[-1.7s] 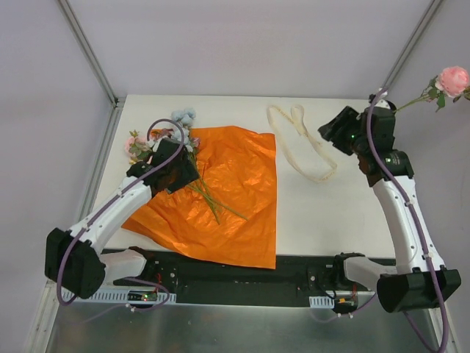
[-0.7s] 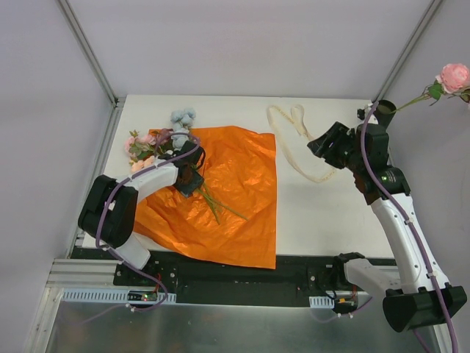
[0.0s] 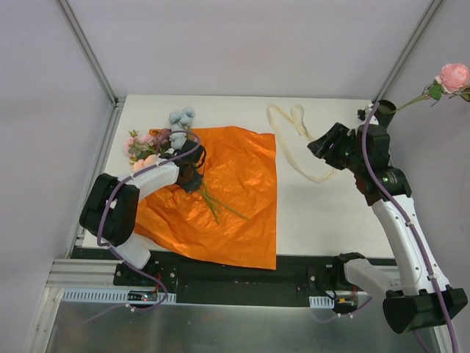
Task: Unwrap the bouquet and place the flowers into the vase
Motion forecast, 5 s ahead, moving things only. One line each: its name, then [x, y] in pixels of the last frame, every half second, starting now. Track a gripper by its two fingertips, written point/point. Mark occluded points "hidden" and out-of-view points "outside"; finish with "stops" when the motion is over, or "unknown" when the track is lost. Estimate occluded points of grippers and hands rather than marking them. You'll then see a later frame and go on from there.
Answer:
pink rose spray with bud: [162, 163] [162, 162] [163, 162] [163, 161] [171, 153] [193, 143] [216, 145] [224, 139] [233, 134] [267, 98] [310, 61]
robot's left gripper: [196, 188]/[196, 187] [192, 181]/[192, 180] [191, 182]/[192, 181] [194, 184]/[194, 183] [190, 172]/[191, 172] [195, 166]/[196, 166] [212, 172]/[212, 172] [217, 172]/[217, 172] [210, 176]/[224, 175] [202, 178]/[223, 180] [194, 186]/[216, 191]
robot's right gripper: [310, 145]/[322, 151] [310, 145]/[321, 151] [310, 146]/[321, 152] [310, 147]/[321, 153] [298, 146]/[307, 153] [257, 148]/[265, 155] [223, 144]/[230, 153] [218, 147]/[224, 155] [224, 147]/[224, 147] [257, 109]/[257, 109] [297, 77]/[297, 77]

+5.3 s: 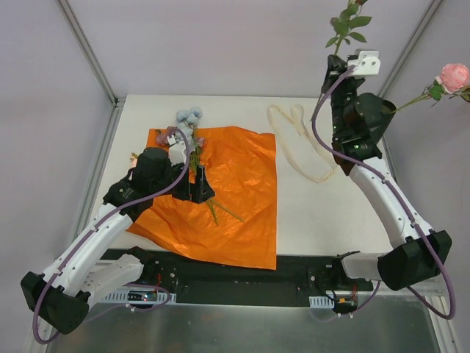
pink rose spray with bud: [340, 48] [398, 44] [402, 50] [399, 52] [395, 55] [391, 57] [384, 59] stops
peach rose stem: [181, 183] [181, 183] [181, 183] [181, 183] [181, 183] [181, 183] [181, 183] [181, 183] [181, 183] [177, 175] [186, 160]
robot's left gripper: [193, 186]/[214, 192] [192, 187]/[214, 193] [193, 188]/[215, 194] [192, 187]/[214, 193] [188, 187]/[211, 193] [184, 191]/[204, 189] [183, 186]/[193, 175] [189, 189]/[194, 181] [189, 190]/[192, 185] [187, 182]/[188, 181] [192, 157]/[193, 157]
robot's right gripper: [334, 55]/[334, 55] [398, 38]/[398, 38] [403, 52]/[403, 52] [392, 75]/[398, 76] [395, 81]/[403, 85] [377, 104]/[382, 109] [334, 143]/[339, 147] [325, 146]/[330, 149] [326, 147]/[331, 151] [329, 147]/[334, 151] [311, 147]/[316, 153]

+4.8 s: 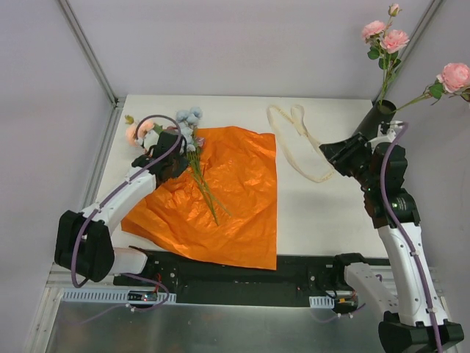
peach rose stem: [173, 160] [213, 161] [233, 165] [239, 165] [242, 158] [323, 80] [418, 42] [420, 44] [415, 41] [413, 45] [404, 54]
robot's left gripper: [184, 166]/[185, 165] [216, 167]/[217, 167] [238, 174]/[238, 174] [240, 176]/[241, 176] [236, 175]/[247, 174] [212, 181]/[231, 186] [171, 176]/[198, 182] [166, 173]/[193, 179] [162, 173]/[190, 178] [157, 171]/[185, 176] [153, 171]/[182, 175]
robot's right gripper: [322, 146]/[326, 150] [285, 154]/[291, 162] [254, 155]/[259, 161] [240, 154]/[244, 159] [242, 150]/[242, 150] [312, 99]/[312, 99] [425, 40]/[425, 40] [422, 43]/[422, 43] [431, 18]/[431, 18] [409, 52]/[409, 52] [387, 86]/[398, 90]

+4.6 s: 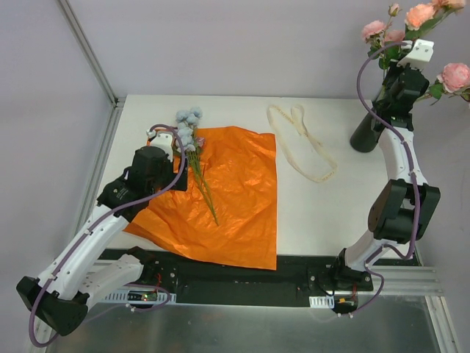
peach rose stem: [413, 46] [402, 56] [391, 66] [383, 74] stops
blue flower stem: [195, 157] [195, 157] [195, 157] [195, 157] [194, 156] [194, 156] [194, 156] [193, 153] [193, 147] [202, 133] [231, 131]
robot's left gripper: [156, 171]/[185, 175] [153, 171]/[182, 175] [165, 176]/[189, 177] [187, 187]/[203, 182] [190, 190]/[199, 187] [193, 187]/[200, 184] [195, 183]/[203, 180] [197, 185]/[202, 183] [198, 181]/[199, 181] [198, 164]/[199, 164] [224, 168]/[225, 168]
robot's right gripper: [404, 62]/[404, 62] [388, 86]/[400, 90] [383, 106]/[395, 115] [324, 157]/[333, 164] [317, 160]/[324, 166] [315, 161]/[323, 166] [315, 161]/[323, 167] [315, 161]/[323, 167] [316, 161]/[324, 166] [307, 156]/[313, 162] [267, 152]/[273, 158]

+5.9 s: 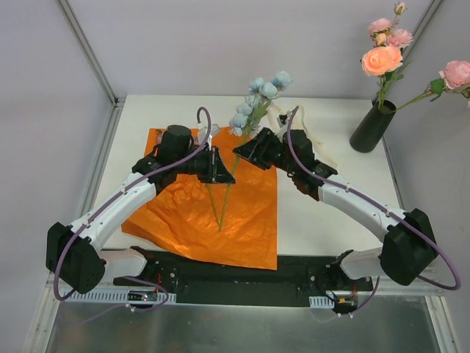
blue flower stem: [250, 138] [268, 120] [297, 95] [372, 49] [429, 37] [427, 41] [424, 45] [418, 63] [414, 76] [420, 79] [420, 79]
robot's left gripper: [235, 180]/[236, 180] [231, 182]/[239, 184] [210, 180]/[228, 190] [188, 176]/[211, 186] [180, 174]/[205, 183] [176, 172]/[202, 181] [176, 173]/[202, 181] [176, 173]/[202, 181] [177, 173]/[203, 181] [178, 179]/[199, 177] [194, 178]/[206, 174]
robot's right gripper: [234, 150]/[241, 154] [239, 146]/[239, 146] [276, 114]/[276, 114] [361, 70]/[362, 70] [437, 39]/[437, 39] [429, 40]/[429, 41] [417, 54]/[418, 54] [406, 78]/[413, 81] [395, 98]/[406, 106] [359, 121]/[369, 128] [321, 143]/[329, 147]

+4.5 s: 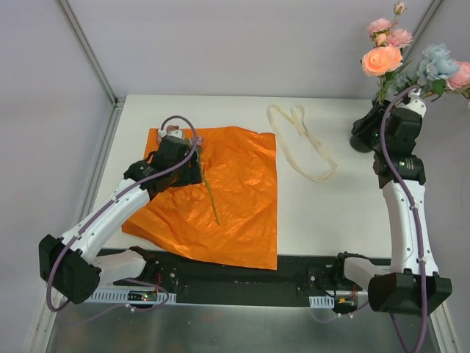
mauve rose stem: [189, 166] [189, 166] [189, 166] [187, 166] [189, 161] [200, 149] [219, 151] [227, 157] [228, 154] [270, 110] [307, 72]
robot's left gripper: [179, 179]/[199, 176] [195, 177]/[206, 173] [199, 175]/[206, 173] [198, 176]/[201, 175] [197, 171]/[198, 171] [204, 152]/[205, 152] [221, 167]/[222, 167] [226, 174]/[227, 174] [226, 173]/[227, 173] [209, 179]/[227, 185] [185, 177]/[208, 184]
robot's right gripper: [357, 123]/[367, 130] [321, 143]/[329, 147] [318, 145]/[326, 149] [311, 147]/[319, 151] [305, 150]/[313, 153] [288, 148]/[296, 152] [244, 155]/[251, 159] [221, 153]/[228, 157] [225, 152]/[225, 152] [241, 133]/[241, 133] [325, 87]/[325, 87]

